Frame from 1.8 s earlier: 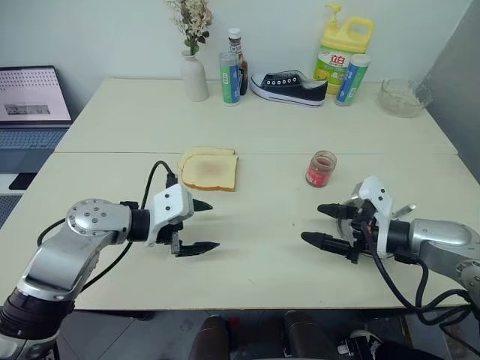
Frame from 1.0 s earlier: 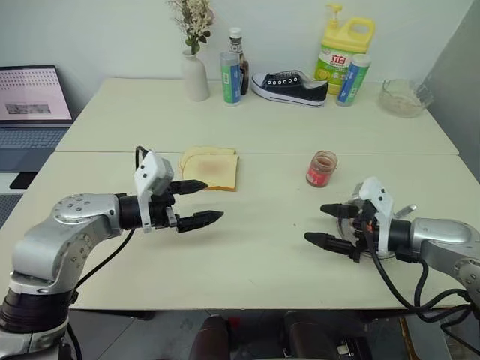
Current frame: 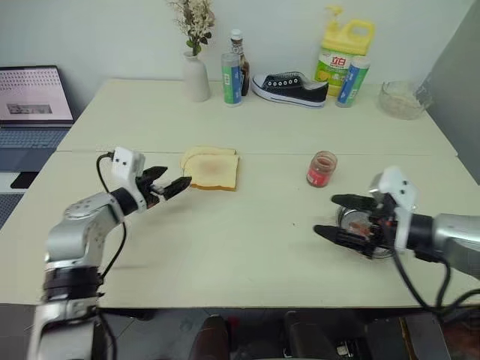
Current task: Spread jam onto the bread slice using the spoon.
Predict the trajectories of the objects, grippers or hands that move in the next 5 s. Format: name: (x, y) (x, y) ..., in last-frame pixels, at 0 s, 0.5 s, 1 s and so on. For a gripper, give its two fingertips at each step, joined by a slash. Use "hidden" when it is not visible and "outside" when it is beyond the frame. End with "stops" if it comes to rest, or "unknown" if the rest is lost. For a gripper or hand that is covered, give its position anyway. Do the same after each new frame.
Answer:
toasted bread slice: (211, 172) (213, 172) (216, 172) (218, 172) (218, 172) (218, 172) (218, 172) (250, 190) (282, 211) (298, 223) (294, 230)
left gripper: (167, 168)/(192, 178) (184, 170)/(203, 177) (195, 167)/(203, 170) (208, 150)/(210, 153) (190, 160)/(206, 162) (184, 173)/(201, 175) (202, 175)/(204, 178) (231, 178)/(234, 185) (263, 191)/(267, 201) (283, 200)/(288, 213) (285, 206)/(287, 215)
right gripper: (331, 198)/(313, 228) (302, 185)/(284, 215) (293, 180)/(275, 210) (310, 181)/(292, 214) (299, 181)/(280, 214) (287, 179)/(267, 209) (290, 176)/(271, 205) (317, 186)/(298, 218) (333, 201)/(315, 236) (333, 213)/(312, 247) (334, 212)/(314, 244)

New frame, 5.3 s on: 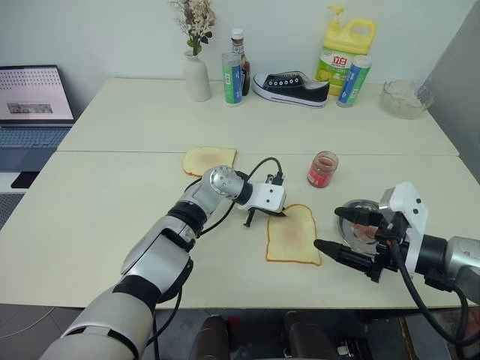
metal spoon: (385, 220) (385, 220) (385, 220) (385, 220) (383, 219) (380, 197) (378, 172) (365, 142) (343, 135) (337, 147) (330, 156)
left gripper: (286, 209)/(287, 216) (285, 186)/(286, 206) (292, 171)/(295, 205) (306, 186)/(311, 224) (305, 187)/(313, 225) (293, 176)/(305, 211) (281, 164)/(295, 196) (270, 152)/(287, 181) (269, 147)/(287, 175) stops
right gripper: (335, 211)/(314, 242) (360, 211)/(334, 235) (408, 208)/(388, 217) (415, 198)/(413, 202) (394, 193)/(391, 196) (392, 171)/(389, 175) (390, 145)/(388, 150) (376, 115)/(373, 119) (349, 107)/(346, 111) (339, 120)/(336, 124) (331, 136)/(328, 139)

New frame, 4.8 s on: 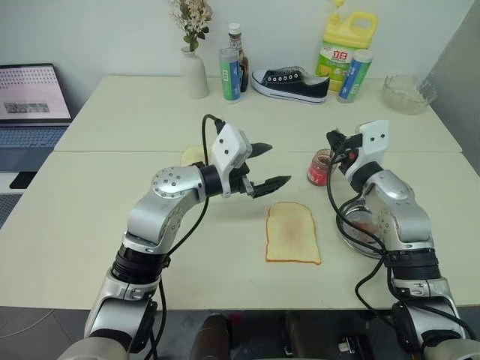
metal spoon: (330, 155) (331, 156) (334, 153) (339, 148) (345, 146) (354, 129) (342, 137) (317, 176) (299, 206) (303, 209) (307, 211)
left gripper: (273, 146)/(291, 177) (272, 147)/(291, 177) (274, 146)/(292, 176) (274, 146)/(292, 175) (274, 146)/(292, 175) (274, 157)/(286, 190) (267, 180)/(273, 217) (262, 197)/(266, 234) (258, 211)/(261, 248) (260, 211)/(263, 249) (262, 211)/(264, 249)
right gripper: (330, 132)/(327, 135) (333, 139)/(330, 142) (340, 135)/(338, 139) (349, 129)/(345, 133) (359, 126)/(355, 131) (375, 104)/(370, 108) (353, 111)/(350, 115) (318, 153)/(315, 157) (291, 185)/(288, 189) (299, 186)/(297, 190) (308, 188)/(306, 191)

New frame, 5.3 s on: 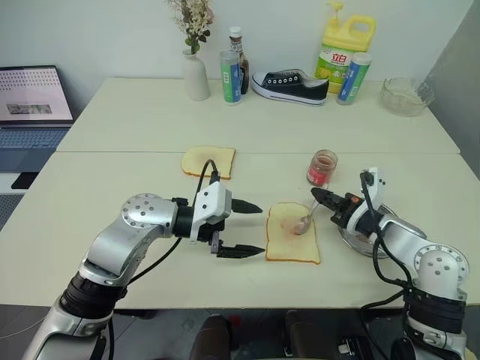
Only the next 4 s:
metal spoon: (310, 212) (306, 218) (287, 218) (301, 218) (308, 211) (311, 208) (343, 187) (386, 198) (389, 215)
left gripper: (263, 211)/(265, 250) (262, 212)/(264, 251) (260, 219)/(262, 258) (257, 220)/(258, 260) (258, 218)/(258, 258) (263, 209)/(264, 249) (293, 192)/(294, 232) (327, 192)/(325, 231) (331, 195)/(329, 234)
right gripper: (313, 188)/(311, 192) (309, 193)/(306, 197) (289, 195)/(287, 198) (304, 195)/(301, 198) (310, 186)/(308, 190) (316, 182)/(314, 186) (354, 161)/(351, 165) (401, 177)/(398, 182) (406, 197)/(402, 201)

